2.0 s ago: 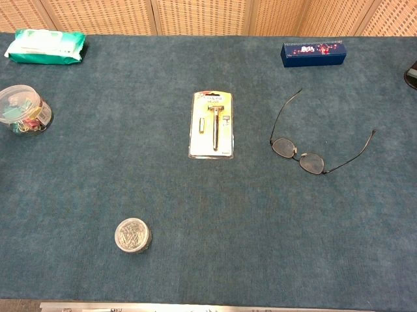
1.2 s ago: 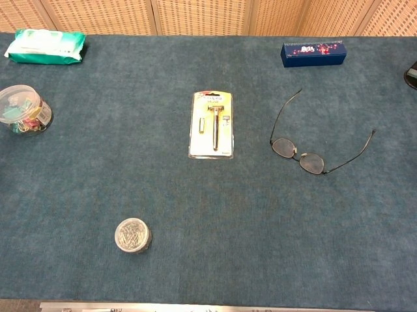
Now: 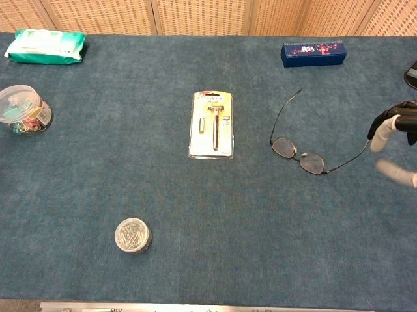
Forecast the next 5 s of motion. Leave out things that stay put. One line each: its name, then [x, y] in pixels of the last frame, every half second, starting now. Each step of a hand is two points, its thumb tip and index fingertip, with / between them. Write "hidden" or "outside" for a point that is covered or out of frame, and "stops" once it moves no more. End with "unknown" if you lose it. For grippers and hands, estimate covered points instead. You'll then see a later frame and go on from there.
right robot hand: [379, 164]/[375, 149] [352, 187]/[345, 172] [346, 199]/[337, 185] [351, 198]/[340, 185] [364, 182]/[354, 168] [367, 182]/[358, 167] [384, 167]/[375, 148] outside outside [399, 101]/[396, 65] [386, 107]/[382, 72]

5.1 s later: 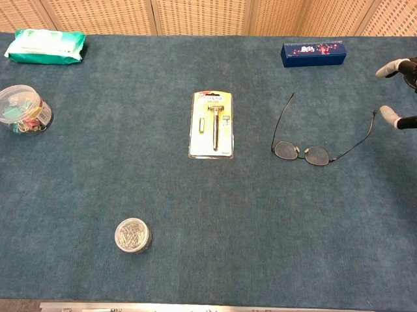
thin-framed eyeglasses: [313, 140] [310, 140] [305, 140] [303, 140] [302, 141] stops
right robot hand: [382, 109]/[378, 74] [362, 109]/[355, 75] [340, 108]/[331, 76] [326, 118]/[315, 88] [323, 128]/[310, 100] [325, 131]/[313, 103] [330, 131]/[317, 101] [321, 135]/[308, 107] [318, 138]/[305, 111] [316, 140]/[302, 116] [315, 143]/[302, 118]

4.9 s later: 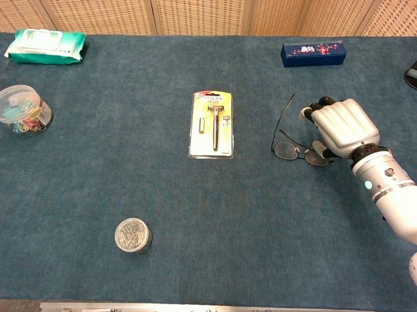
thin-framed eyeglasses: [300, 142] [300, 143] [300, 143] [300, 143] [300, 143] [300, 143] [300, 144] [302, 147] [302, 150] stops
right robot hand: [315, 143]/[302, 118] [315, 141]/[302, 116] [326, 107]/[311, 73] [301, 67]/[287, 28] [268, 74]/[252, 41] [265, 93]/[249, 64] [278, 104]/[261, 77] [295, 114]/[278, 89] [304, 126]/[287, 101] [307, 132]/[291, 107] [308, 140]/[292, 116]

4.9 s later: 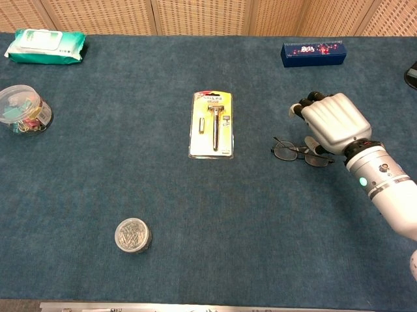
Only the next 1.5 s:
right robot hand: [308, 139]/[291, 115] [309, 143]/[294, 120] [311, 144]/[296, 120] [350, 103]/[338, 70]

